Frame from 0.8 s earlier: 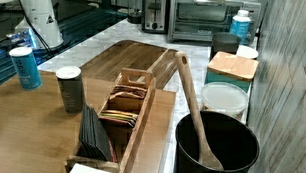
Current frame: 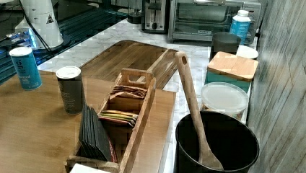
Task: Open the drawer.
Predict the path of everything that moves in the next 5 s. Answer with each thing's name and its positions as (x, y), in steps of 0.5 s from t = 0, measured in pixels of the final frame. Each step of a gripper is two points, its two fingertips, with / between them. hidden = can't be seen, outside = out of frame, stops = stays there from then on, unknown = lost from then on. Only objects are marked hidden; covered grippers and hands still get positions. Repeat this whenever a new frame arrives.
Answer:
black robot gripper: outside outside (128, 32)/(137, 23) (118, 41)/(128, 31) (100, 57)/(113, 44) (90, 70)/(103, 56) (105, 76)/(116, 63) (111, 81)/(121, 68) (110, 84)/(120, 71) (109, 88)/(120, 75) (109, 87)/(121, 75)

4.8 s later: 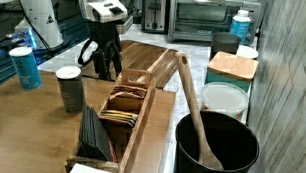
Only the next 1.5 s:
wooden drawer: (93, 120) (97, 109) (102, 98) (108, 85)
black robot gripper: (108, 90)/(120, 77) (111, 82)/(124, 71) (115, 75)/(128, 64) (120, 66)/(131, 56)

